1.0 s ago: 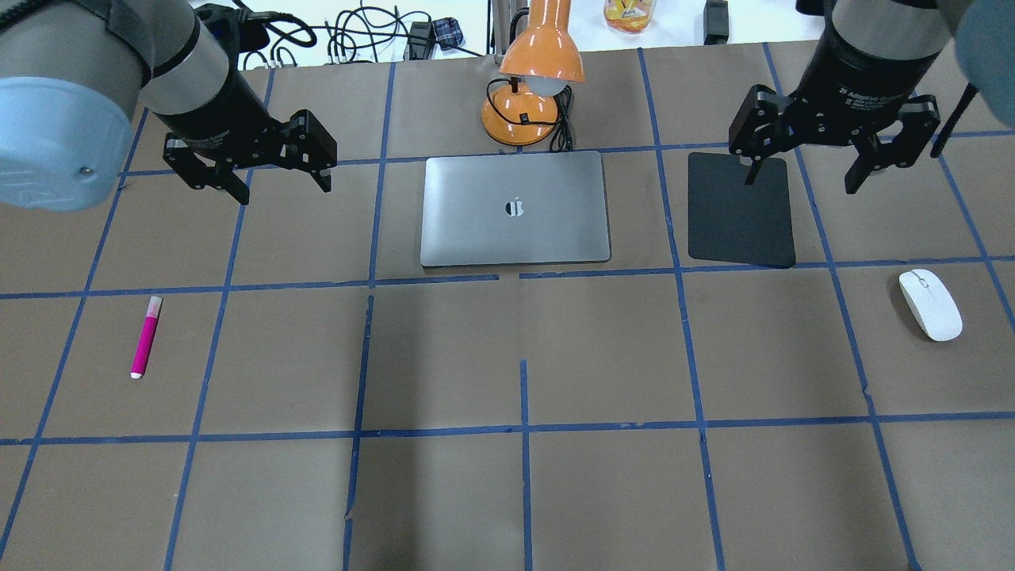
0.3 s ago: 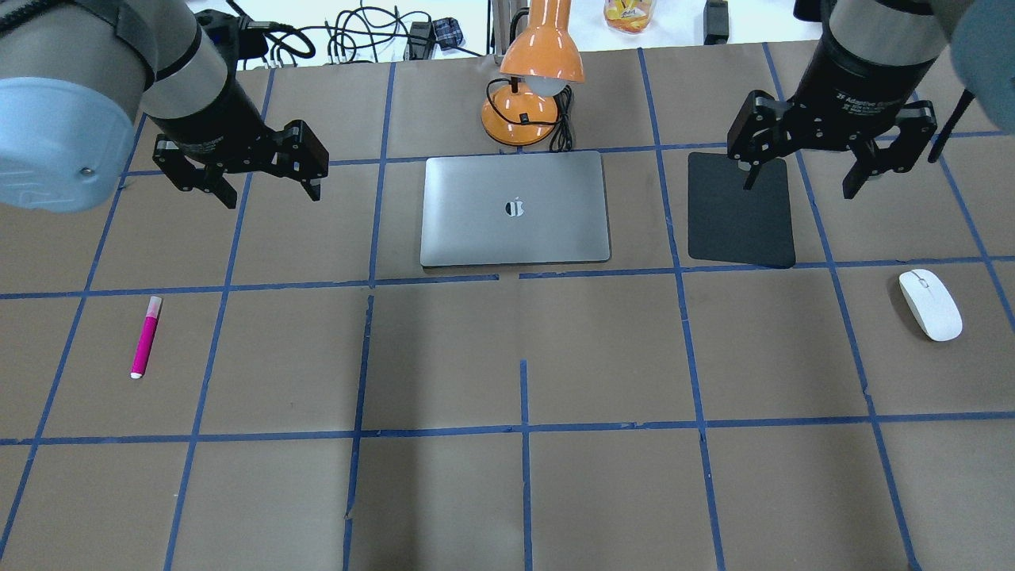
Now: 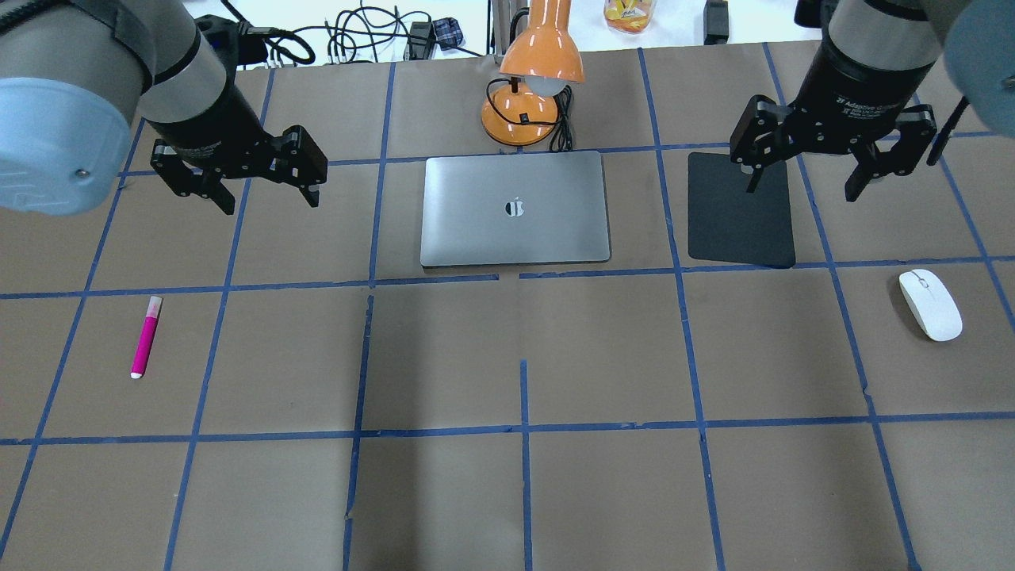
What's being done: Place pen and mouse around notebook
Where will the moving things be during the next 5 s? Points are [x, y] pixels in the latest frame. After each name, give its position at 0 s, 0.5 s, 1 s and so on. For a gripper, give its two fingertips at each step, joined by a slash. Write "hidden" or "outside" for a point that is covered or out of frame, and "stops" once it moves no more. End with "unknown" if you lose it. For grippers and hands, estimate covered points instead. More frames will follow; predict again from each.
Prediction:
pink pen: [146, 336] [146, 336] [146, 336] [146, 336] [146, 336] [146, 336] [158, 333] [186, 324] [255, 316] [373, 310] [443, 319]
robot's left gripper: [236, 208]/[313, 201] [212, 213]/[289, 207] [125, 249]/[196, 244] [90, 306]/[152, 301] [103, 346]/[158, 344] [118, 353]/[161, 352] [136, 353]/[148, 352] [152, 348]/[162, 347] [254, 335]/[265, 330] [384, 322]/[393, 314] [482, 320]/[486, 311]
robot's right gripper: [752, 187]/[843, 195] [820, 186]/[911, 192] [911, 216]/[991, 214] [916, 245]/[987, 240] [908, 246]/[974, 238] [932, 251]/[995, 238] [928, 282]/[987, 274] [917, 286]/[974, 278] [912, 292]/[967, 284] [907, 298]/[962, 291] [902, 302]/[956, 295]

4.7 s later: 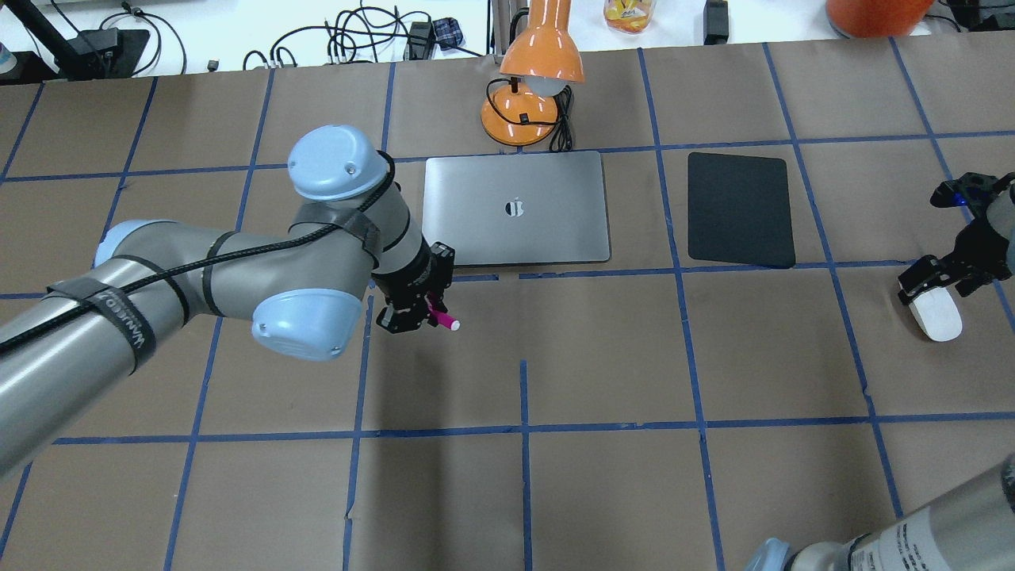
pink pen: [425, 308] [458, 328] [490, 348] [515, 363] stops
white computer mouse: [931, 305] [935, 303] [939, 301] [940, 295] [899, 254] [814, 195] [773, 177] [751, 182] [735, 188] stops
robot's left gripper: [432, 320]/[439, 311] [516, 333]/[519, 323] [535, 352]/[537, 343] [531, 355]/[536, 335] [505, 324]/[528, 275] [445, 283]/[502, 248] [335, 229]/[407, 216] [268, 207]/[344, 195] [265, 205]/[341, 194] [263, 195]/[340, 183] [254, 194]/[332, 182]
robot's right gripper: [905, 299]/[959, 292] [902, 303]/[954, 297] [909, 303]/[944, 299] [916, 291]/[951, 286] [854, 239]/[892, 237] [790, 187]/[827, 188] [742, 171]/[777, 174] [725, 181]/[759, 183] [714, 181]/[749, 183] [713, 167]/[770, 170] [745, 165]/[818, 169]

